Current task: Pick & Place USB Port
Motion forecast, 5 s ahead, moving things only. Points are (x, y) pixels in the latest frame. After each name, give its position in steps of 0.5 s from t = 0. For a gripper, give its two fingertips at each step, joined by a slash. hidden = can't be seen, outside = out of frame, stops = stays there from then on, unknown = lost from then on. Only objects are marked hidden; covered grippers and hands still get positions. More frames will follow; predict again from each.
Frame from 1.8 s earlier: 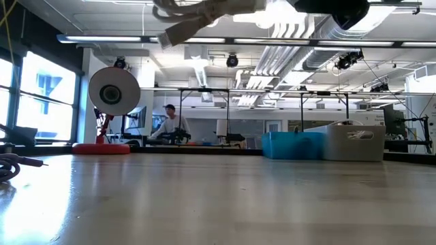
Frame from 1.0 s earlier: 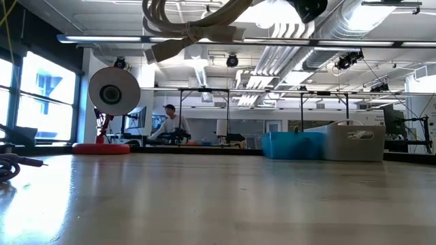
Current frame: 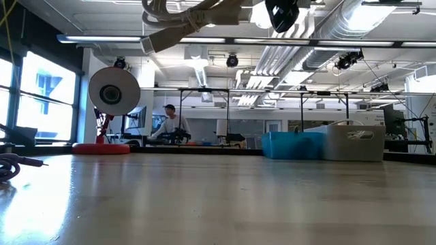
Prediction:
coiled white USB cable: (195, 13) (229, 24) (263, 35) (293, 45) (320, 79) (341, 98) (343, 111) (342, 122) stops
robot's right gripper: outside outside (283, 80)/(283, 80) (313, 37)/(314, 37) (333, 73)/(333, 73) (356, 87)/(356, 87) (359, 106)/(359, 106) (354, 123)/(354, 122) (348, 122)/(348, 114) (334, 79)/(337, 77) (329, 63)/(330, 65)

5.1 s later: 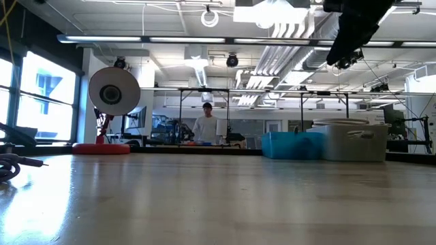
coiled purple USB cable: (11, 167) (11, 167) (11, 167) (11, 167) (11, 167) (11, 167) (11, 167) (9, 167) (3, 160) (30, 154) (156, 25)
robot's left gripper: outside outside outside outside outside outside outside outside outside outside (137, 19)/(136, 19)
robot's right gripper: (328, 62)/(329, 65) (325, 56)/(326, 60) (325, 55)/(325, 59) (318, 50)/(319, 55) (316, 46)/(319, 54) (316, 46)/(319, 54) (316, 46)/(319, 54) (317, 46)/(319, 54) (316, 47)/(319, 55) (307, 70)/(309, 76) (259, 19)/(255, 38)

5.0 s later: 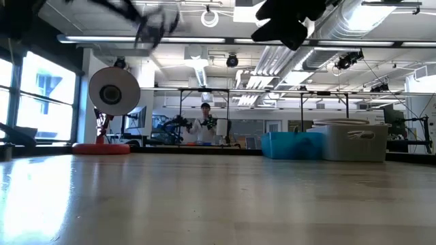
coiled purple USB cable: (156, 25) (191, 2) (194, 8) (207, 9) (208, 13) (209, 31) (211, 40) (227, 47) (247, 54) (268, 67) (290, 97)
robot's left gripper: (137, 19)/(136, 19) outside outside outside outside (188, 0)/(187, 1) outside/(185, 9) (187, 23)/(178, 34) outside (154, 1)/(154, 3) (157, 26)/(156, 28)
robot's right gripper: (259, 19)/(255, 38) outside/(219, 8) outside/(204, 26) outside/(198, 14) outside/(197, 17) (204, 32)/(204, 32) (206, 38)/(206, 38) (209, 50)/(209, 50) (231, 76)/(231, 76) (277, 65)/(277, 65) (294, 96)/(294, 96)

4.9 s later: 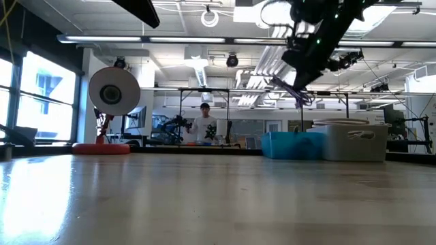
coiled purple USB cable: (292, 91) (281, 119) hidden hidden hidden hidden hidden hidden hidden hidden hidden
robot's right gripper: (294, 90)/(294, 90) (282, 116)/(282, 116) (291, 124)/(291, 124) (291, 125)/(295, 125) (277, 110)/(282, 118) (373, 104)/(379, 114) outside outside outside outside outside

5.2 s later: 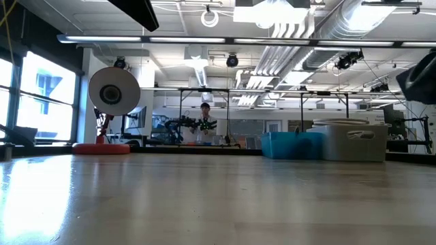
coiled white USB cable: hidden (416, 151) (340, 55) (329, 56) (341, 91) (343, 107) (345, 119) stops
robot's left gripper: (156, 27)/(154, 29) (156, 27)/(154, 29) (156, 27)/(154, 28) (160, 24)/(158, 25) (161, 24)/(159, 25) (161, 24)/(159, 25) (161, 24)/(159, 25) (168, 19)/(167, 19) outside/(152, 1) outside (63, 16)/(54, 16)
robot's right gripper: outside outside (350, 50)/(350, 50) (328, 22)/(328, 22) (353, 76)/(354, 76) (357, 101)/(358, 101) (350, 117)/(354, 115) (348, 101)/(353, 99) (353, 40)/(354, 45) outside/(380, 7) outside

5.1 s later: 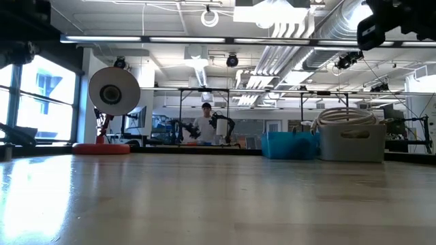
robot's left gripper: (56, 28)/(47, 28) (24, 41)/(17, 41) (29, 73)/(29, 73) (32, 75)/(32, 75) (41, 76)/(40, 76) (44, 80)/(44, 80) (76, 87)/(76, 87) (103, 108)/(103, 108) (99, 125)/(99, 125) (95, 112)/(95, 112) (98, 93)/(98, 93)
robot's right gripper: outside outside (369, 32)/(355, 41) (361, 41)/(347, 48) (358, 61)/(346, 66) (344, 67)/(335, 72) (342, 71)/(333, 76) (346, 82)/(337, 86) (350, 86)/(341, 90) stops

